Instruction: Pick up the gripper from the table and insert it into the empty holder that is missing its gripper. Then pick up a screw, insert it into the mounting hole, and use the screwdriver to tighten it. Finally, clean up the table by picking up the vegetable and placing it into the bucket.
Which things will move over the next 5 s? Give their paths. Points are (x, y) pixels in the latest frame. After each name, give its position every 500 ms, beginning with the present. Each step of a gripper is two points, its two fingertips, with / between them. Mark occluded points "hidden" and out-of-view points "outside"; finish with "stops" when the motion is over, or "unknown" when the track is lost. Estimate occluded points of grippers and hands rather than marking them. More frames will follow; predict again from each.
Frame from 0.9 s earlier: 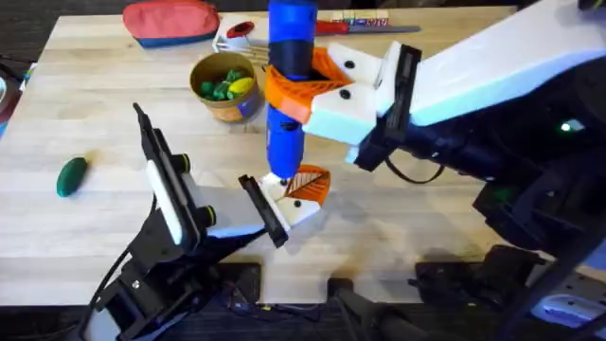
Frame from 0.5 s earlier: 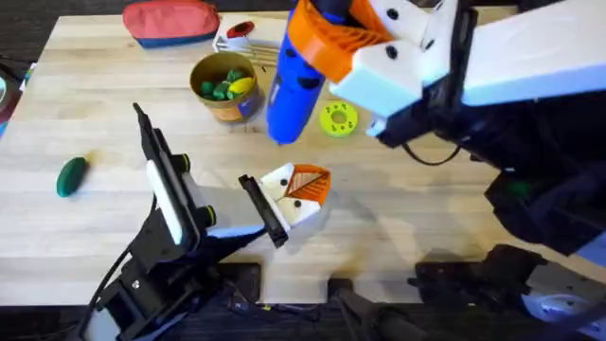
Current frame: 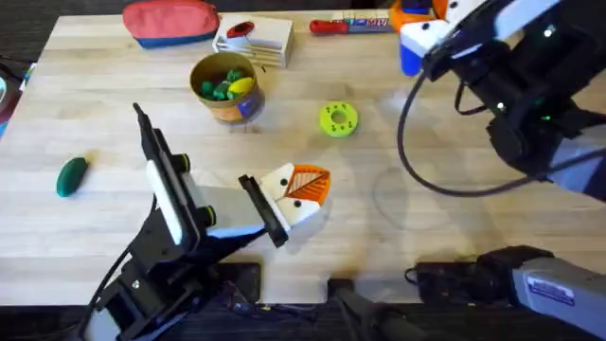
blue electric screwdriver: (415, 27) hidden hidden hidden (422, 83) hidden hidden hidden hidden hidden hidden
robot's left gripper: (331, 174)/(331, 174) (331, 174)/(331, 174) (331, 174)/(331, 174) (312, 147)/(347, 192) (156, 94)/(226, 100) (45, 107)/(143, 98) (162, 96)/(237, 101) (91, 115)/(159, 91) (14, 148)/(78, 118) (24, 176)/(81, 157) (24, 177)/(78, 165)
robot's right gripper: outside (422, 67)/(422, 67) (400, 103)/(413, 61) (385, 84)/(422, 48) (362, 70)/(406, 37) (356, 68)/(401, 34) (356, 68)/(401, 34) (356, 68)/(401, 34) (356, 68)/(401, 34) (357, 69)/(400, 35) (350, 72)/(393, 36)

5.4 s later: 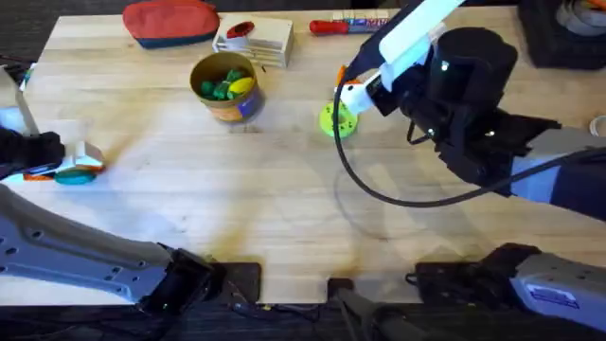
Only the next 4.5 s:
green toy cucumber: (76, 176) (78, 179) (78, 179) (78, 179) (75, 182) (67, 184) (83, 120) (159, 68) (221, 66) (223, 79)
robot's left gripper: (58, 178)/(96, 168) (45, 179)/(92, 165) (21, 189)/(69, 159) (53, 206)/(83, 168) (68, 202)/(85, 175) (81, 189)/(81, 189) (43, 118)/(43, 118) (203, 30)/(203, 30) (236, 67)/(236, 67) (196, 62)/(240, 67)
robot's right gripper: (348, 68)/(391, 31) (348, 67)/(391, 30) (348, 67)/(391, 30) (348, 68)/(391, 29) (348, 68)/(391, 29) (349, 67)/(391, 27) (349, 74)/(391, 40) (371, 85)/(420, 50) (381, 87)/(433, 51) (381, 89)/(433, 54)

